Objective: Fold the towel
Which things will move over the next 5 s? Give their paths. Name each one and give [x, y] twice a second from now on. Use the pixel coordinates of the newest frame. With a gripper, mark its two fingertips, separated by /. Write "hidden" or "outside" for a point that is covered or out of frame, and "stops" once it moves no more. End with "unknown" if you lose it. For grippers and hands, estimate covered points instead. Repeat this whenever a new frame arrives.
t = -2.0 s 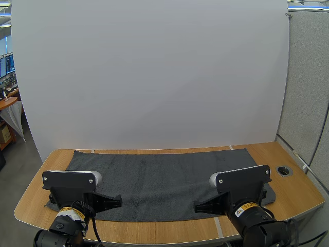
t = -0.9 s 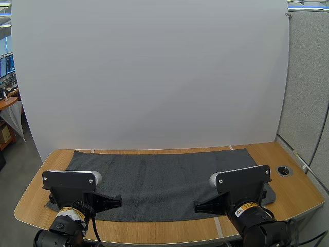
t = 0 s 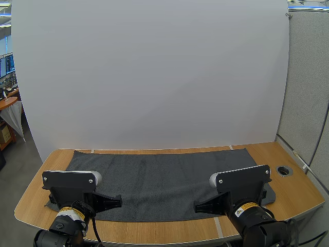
right gripper: [221, 193]/[224, 192] [225, 184]/[228, 183] [235, 162]/[239, 162] [249, 134]/[252, 134] [252, 130]/[255, 130] [266, 129]/[269, 129] [254, 133]/[257, 133] [248, 138]/[256, 139] [245, 143]/[256, 143] [242, 148]/[256, 147] [241, 149]/[256, 149]

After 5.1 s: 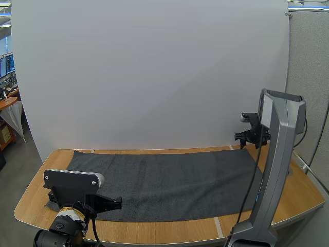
dark gray towel: [162, 185] [162, 185] [162, 185] [162, 185] [162, 185] [162, 185] [162, 183] [156, 182] [142, 182] [130, 182] [125, 184]
right gripper: [241, 149]/[257, 149] [238, 148]/[252, 148] [237, 151]/[251, 151] [232, 150]/[246, 151] [232, 150]/[241, 151] [235, 150]/[237, 150] [227, 139]/[229, 140] [200, 125]/[202, 126] [160, 122]/[162, 123] [124, 122]/[126, 122] [106, 128]/[108, 129]

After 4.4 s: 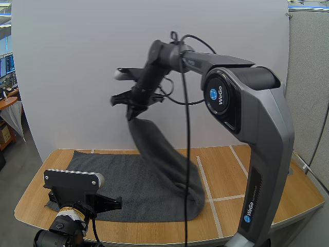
dark gray towel: [132, 182] [126, 183] [120, 185] [116, 186] [115, 186] [113, 187] stops
right gripper: [128, 120]/[130, 121] [110, 127]/[112, 127] [91, 133]/[93, 134] [87, 140]/[89, 140] [83, 143]/[85, 143] [77, 146]/[79, 146] [78, 151]/[80, 151] [78, 151]/[80, 151] [72, 152]/[85, 147] [69, 136]/[84, 129] [76, 113]/[91, 105]

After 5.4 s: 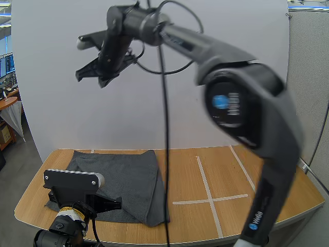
left gripper: [89, 194]/[93, 195] [89, 194]/[93, 195] [89, 194]/[93, 195] [88, 192]/[91, 192] [82, 180]/[85, 180] [73, 167]/[76, 168] [87, 158]/[90, 159] [116, 147]/[119, 148] [129, 151]/[136, 153] [137, 158]/[149, 161] [142, 163]/[155, 167]
right gripper: [101, 88]/[116, 77] [142, 78]/[160, 69] [190, 113]/[210, 106] [211, 130]/[232, 123] stops

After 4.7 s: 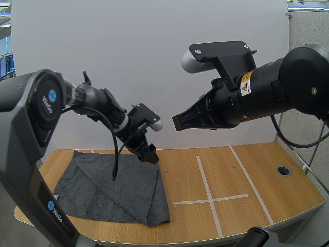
left gripper: [141, 161]/[154, 164] [143, 165]/[155, 168] [146, 168]/[157, 172] [152, 170]/[161, 174] [150, 173]/[158, 176] [155, 173]/[157, 174] [151, 168]/[153, 169] [130, 163]/[132, 164] [120, 163]/[123, 164] [136, 165]/[142, 167] [149, 167]/[157, 171]

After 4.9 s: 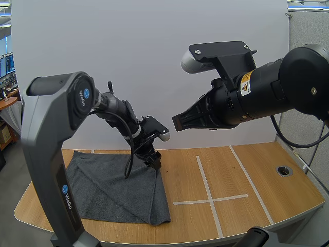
left gripper: [149, 167]/[157, 170] [149, 168]/[157, 172] [150, 169]/[157, 173] [154, 171]/[156, 172] [149, 163]/[151, 164] [120, 161]/[122, 162] [95, 170]/[97, 171] [73, 182]/[75, 182] [60, 187]/[62, 188] [54, 188]/[58, 189] [50, 185]/[61, 186]

